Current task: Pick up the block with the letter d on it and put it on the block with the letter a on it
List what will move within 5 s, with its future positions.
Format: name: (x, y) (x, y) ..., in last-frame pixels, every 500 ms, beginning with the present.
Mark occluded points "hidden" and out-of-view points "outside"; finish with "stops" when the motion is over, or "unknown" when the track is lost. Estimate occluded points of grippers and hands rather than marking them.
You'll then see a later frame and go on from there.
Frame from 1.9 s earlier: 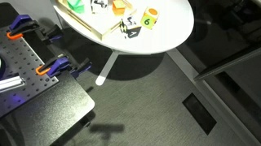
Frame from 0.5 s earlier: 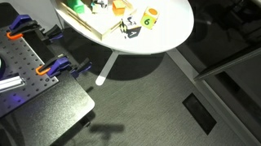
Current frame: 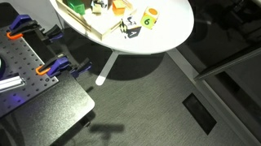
black and white letter d block: (99, 5) (99, 5) (99, 5) (99, 5) (99, 5) (99, 5) (99, 5) (99, 5) (100, 4) (100, 4) (104, 2)

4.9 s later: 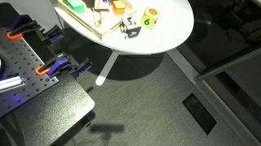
black and white letter d block: (102, 2) (109, 0) (119, 0) (121, 1) (124, 3) (126, 4) (129, 8) (131, 11) (133, 13) stops

